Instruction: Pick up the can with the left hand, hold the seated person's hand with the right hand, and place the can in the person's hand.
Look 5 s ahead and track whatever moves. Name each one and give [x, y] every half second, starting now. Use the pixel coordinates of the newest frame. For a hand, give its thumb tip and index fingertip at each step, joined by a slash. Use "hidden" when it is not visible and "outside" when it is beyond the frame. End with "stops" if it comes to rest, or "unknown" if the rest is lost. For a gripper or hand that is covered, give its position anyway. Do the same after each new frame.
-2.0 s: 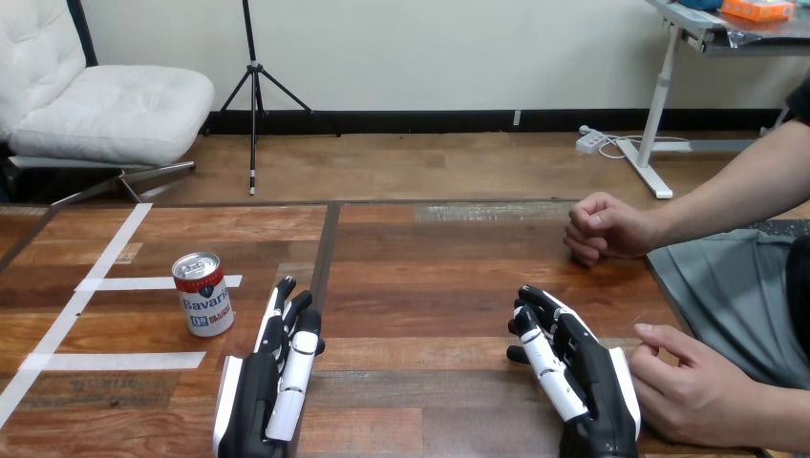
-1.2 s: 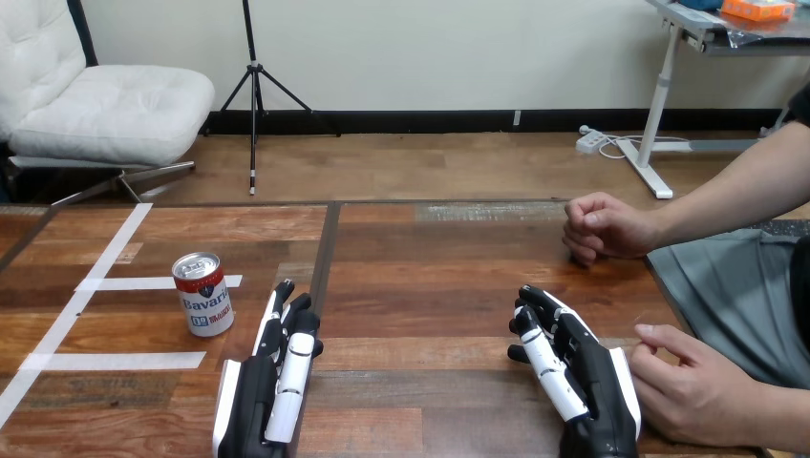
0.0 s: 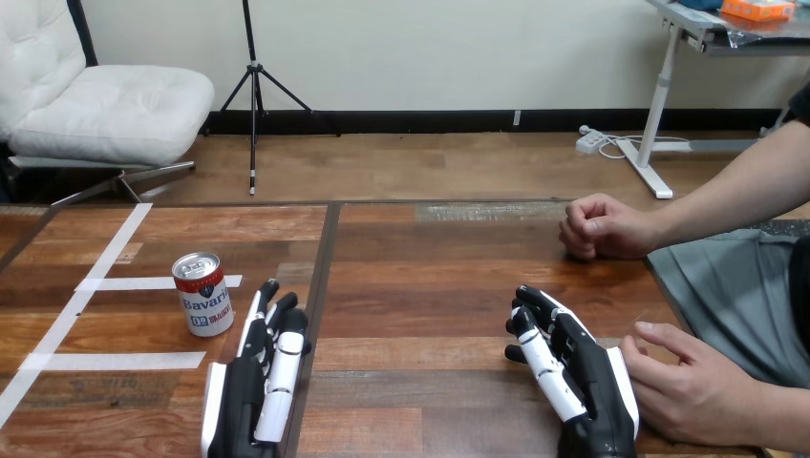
left robot hand: [296, 311]/[271, 281] [287, 315]/[259, 281] [268, 309]/[223, 276] [258, 312]/[192, 266] [263, 309]/[184, 255] [250, 301]/[158, 246] [237, 294]/[133, 238] [234, 291]/[119, 233] [230, 290]/[113, 229] [218, 290]/[103, 239] [218, 292]/[107, 255]

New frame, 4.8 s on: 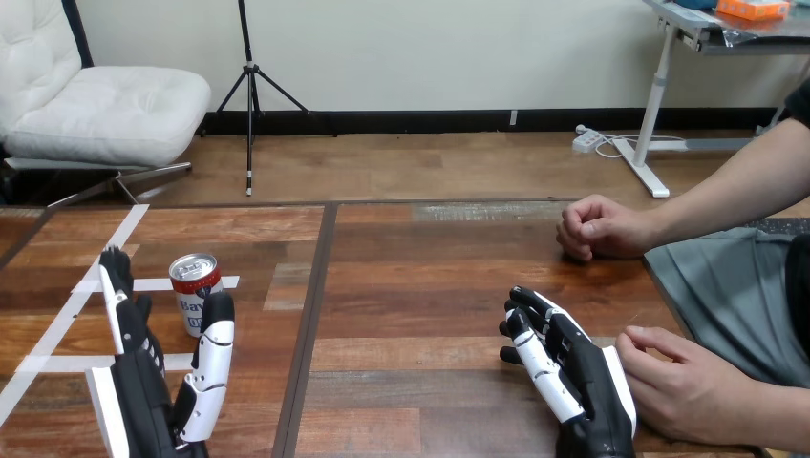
left robot hand: [218, 292]/[106, 252] [218, 292]/[109, 261] [214, 280]/[106, 250] [209, 268]/[102, 243] [208, 262]/[103, 240] [217, 258]/[113, 235] [230, 257]/[123, 230] [238, 262]/[130, 233] [243, 269]/[137, 237] [249, 276]/[143, 242] [256, 283]/[147, 247]

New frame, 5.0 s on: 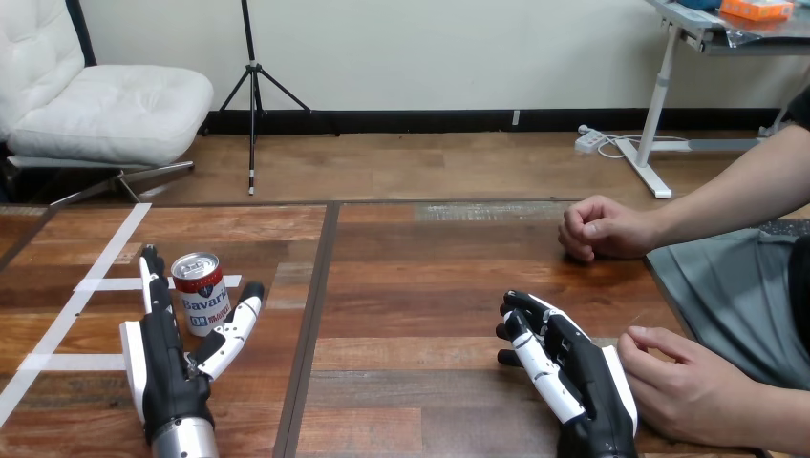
red and white Bavaria can: [204, 295] [204, 295] [204, 295] [204, 295] [204, 295] [206, 295] [211, 293] [217, 292] [222, 290] [227, 289] [231, 288]
left robot hand: [256, 283]/[147, 247] [251, 291]/[144, 254] [252, 292]/[149, 256] [249, 283]/[149, 248] [246, 278]/[149, 242] [243, 275]/[149, 238] [244, 273]/[157, 236] [247, 272]/[165, 236] [250, 273]/[171, 238] [253, 273]/[176, 240] [255, 274]/[181, 242]
right robot hand: [510, 314]/[506, 296] [511, 314]/[506, 296] [511, 314]/[506, 296] [511, 314]/[505, 296] [511, 314]/[505, 296] [511, 314]/[505, 297] [511, 314]/[504, 298] [510, 315]/[502, 299] [507, 318]/[498, 302] [503, 321]/[495, 304] [492, 320]/[483, 298]

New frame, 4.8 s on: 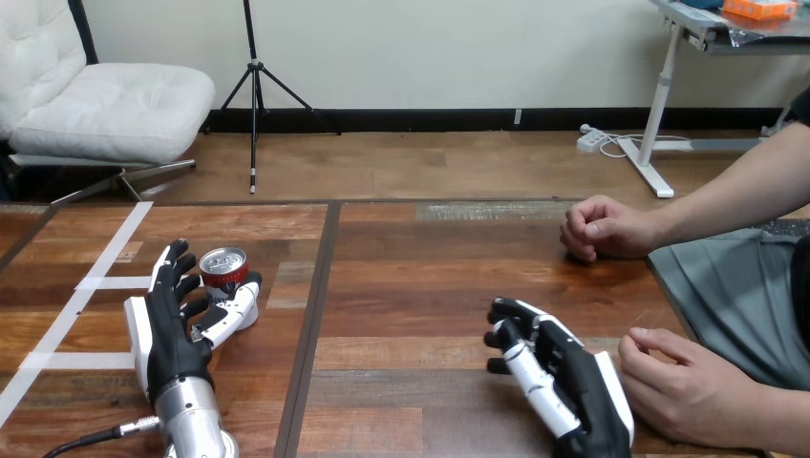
left robot hand: [254, 273]/[180, 242] [255, 274]/[183, 242] [256, 275]/[185, 244] [259, 281]/[188, 250] [269, 290]/[189, 256] [273, 286]/[181, 249] [273, 284]/[176, 246] [271, 283]/[175, 245] [273, 281]/[181, 242] [276, 275]/[192, 237] [282, 277]/[199, 238]
right robot hand: [501, 323]/[492, 305] [479, 315]/[469, 289] [460, 307]/[451, 271] [459, 301]/[451, 251] [460, 306]/[450, 252] [460, 314]/[450, 261] [458, 319]/[448, 266] stops

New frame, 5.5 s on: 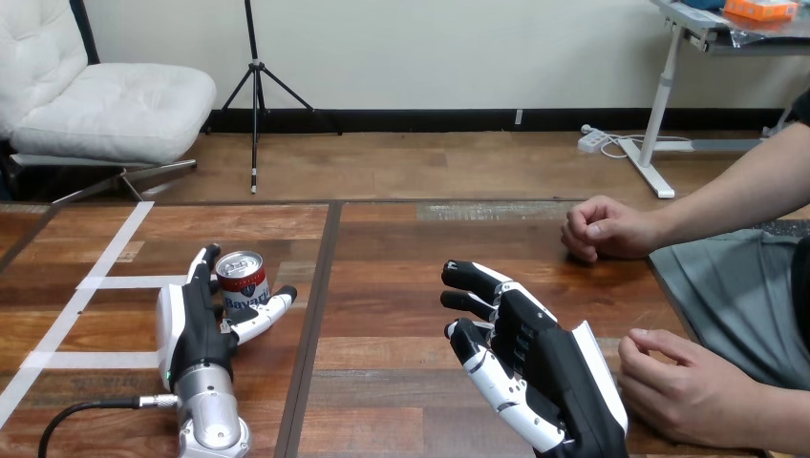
red and white Bavaria can: [246, 294] [246, 294] [249, 294] [253, 295] [256, 297] [260, 300] [261, 301] [267, 301] [271, 300] stops
left robot hand: [291, 288]/[214, 245] [291, 292]/[224, 251] [292, 294]/[227, 254] [292, 295]/[230, 258] [289, 292]/[235, 259] [287, 283]/[241, 256] [285, 279]/[242, 256] [290, 278]/[247, 256] [296, 277]/[252, 254] [298, 274]/[253, 250] [299, 271]/[252, 247]

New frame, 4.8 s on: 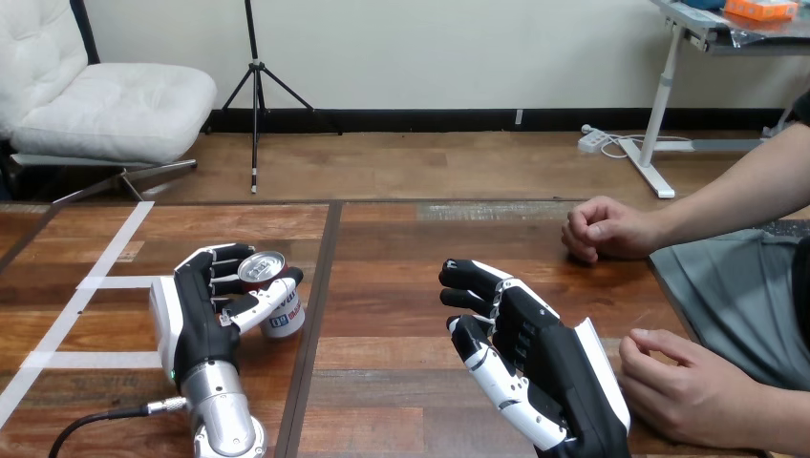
red and white Bavaria can: [272, 295] [273, 292] [278, 291] [282, 288] [285, 283] stops
left robot hand: [299, 272]/[252, 248] [300, 269]/[253, 245] [305, 268]/[259, 242] [310, 266]/[264, 239] [313, 263]/[266, 234] stops
right robot hand: [456, 319]/[440, 268] [456, 319]/[440, 268] [457, 319]/[442, 271] [457, 331]/[443, 286] [458, 335]/[447, 290] [461, 321]/[453, 266] [466, 301]/[462, 220] [467, 296]/[466, 208] [468, 290]/[470, 196] [471, 288]/[477, 187] [479, 297]/[493, 189]
human hand on the left: [630, 332]/[620, 345] [630, 332]/[620, 345] [630, 332]/[620, 345] [630, 332]/[620, 345] [629, 333]/[619, 345] [620, 332]/[613, 344] [620, 332]/[613, 347] [616, 332]/[608, 348] [611, 333]/[603, 350] [606, 334]/[598, 352] [597, 333]/[589, 351]
human hand on the right: [589, 230]/[587, 242] [589, 230]/[587, 242] [589, 230]/[587, 242] [589, 230]/[587, 242] [587, 232]/[587, 242] [587, 232]/[587, 243] [587, 233]/[586, 243] [573, 230]/[571, 242] [558, 226]/[556, 240] [546, 224]/[544, 239] [541, 223]/[542, 240]

